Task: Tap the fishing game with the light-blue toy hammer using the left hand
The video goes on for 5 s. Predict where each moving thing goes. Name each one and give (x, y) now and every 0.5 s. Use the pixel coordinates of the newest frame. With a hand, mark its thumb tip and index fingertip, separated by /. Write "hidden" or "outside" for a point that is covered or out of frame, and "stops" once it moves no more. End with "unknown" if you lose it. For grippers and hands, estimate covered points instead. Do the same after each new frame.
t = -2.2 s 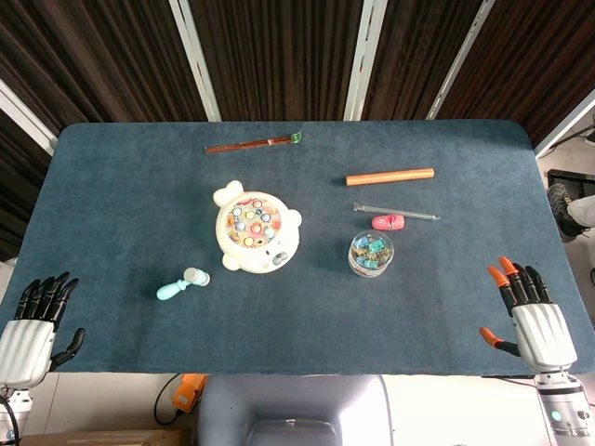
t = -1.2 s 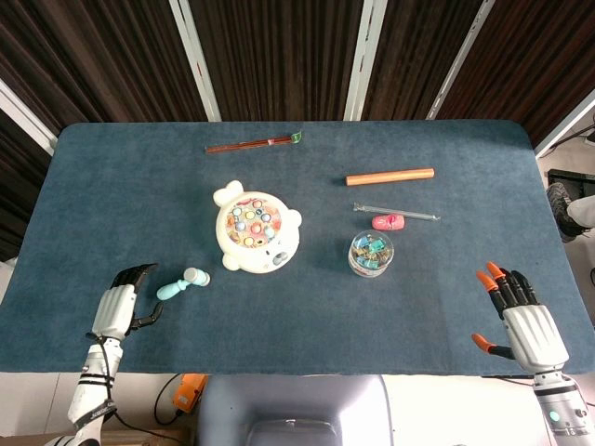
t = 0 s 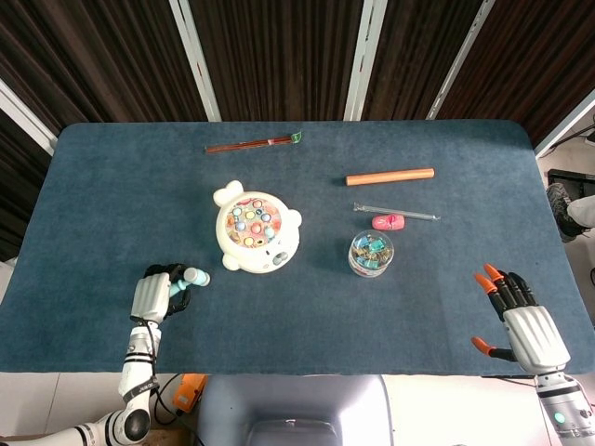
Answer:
light-blue toy hammer: (185, 282) (185, 282) (185, 283) (185, 285) (186, 283) (185, 279) (183, 274) (184, 268) (200, 244) (225, 224) (232, 223)
left robot hand: (188, 290)/(184, 269) (189, 288)/(185, 269) (189, 289)/(185, 270) (188, 289)/(185, 272) (189, 287)/(186, 271) (186, 284)/(182, 267) (185, 279)/(180, 263) (186, 274)/(181, 258) (203, 253)/(193, 233) (228, 231)/(221, 213) (234, 228)/(232, 214)

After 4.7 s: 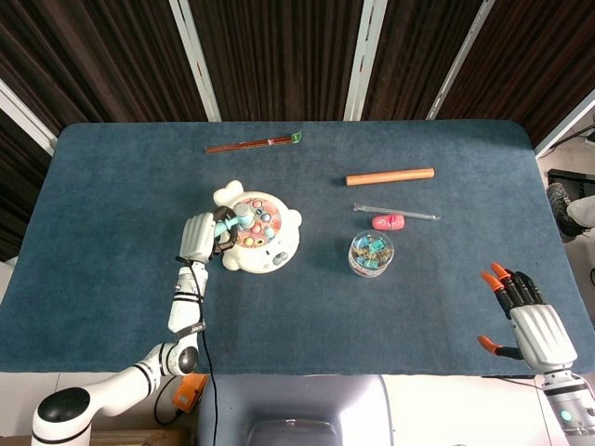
light-blue toy hammer: (232, 221) (232, 223) (236, 223) (243, 227) (244, 229) (239, 235) (210, 268) (202, 277) stops
left robot hand: (234, 227)/(232, 212) (234, 229)/(232, 215) (238, 228)/(236, 214) (244, 232)/(243, 217) (246, 234)/(244, 219) (241, 239)/(239, 224) (212, 273)/(208, 258) (203, 284)/(200, 267) stops

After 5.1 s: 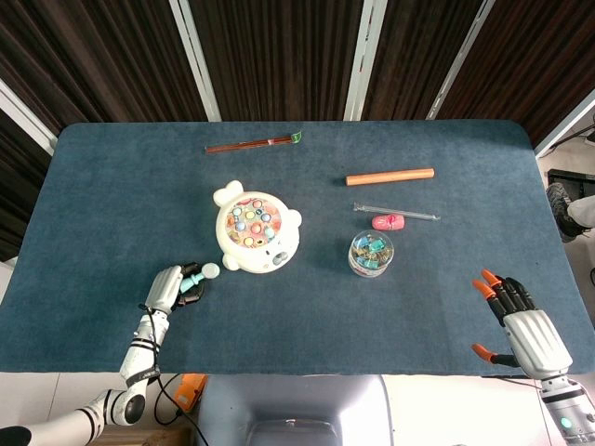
light-blue toy hammer: (199, 277) (198, 276) (199, 276) (197, 274) (193, 267) (192, 264) (192, 263) (191, 264) stops
left robot hand: (202, 282)/(200, 267) (204, 282)/(199, 266) (203, 281)/(198, 264) (202, 279)/(196, 261) (199, 271)/(190, 254) (197, 269)/(188, 253) (197, 269)/(188, 252) (198, 269)/(190, 250) (199, 270)/(194, 249) (189, 275)/(186, 247) (153, 293)/(149, 245)

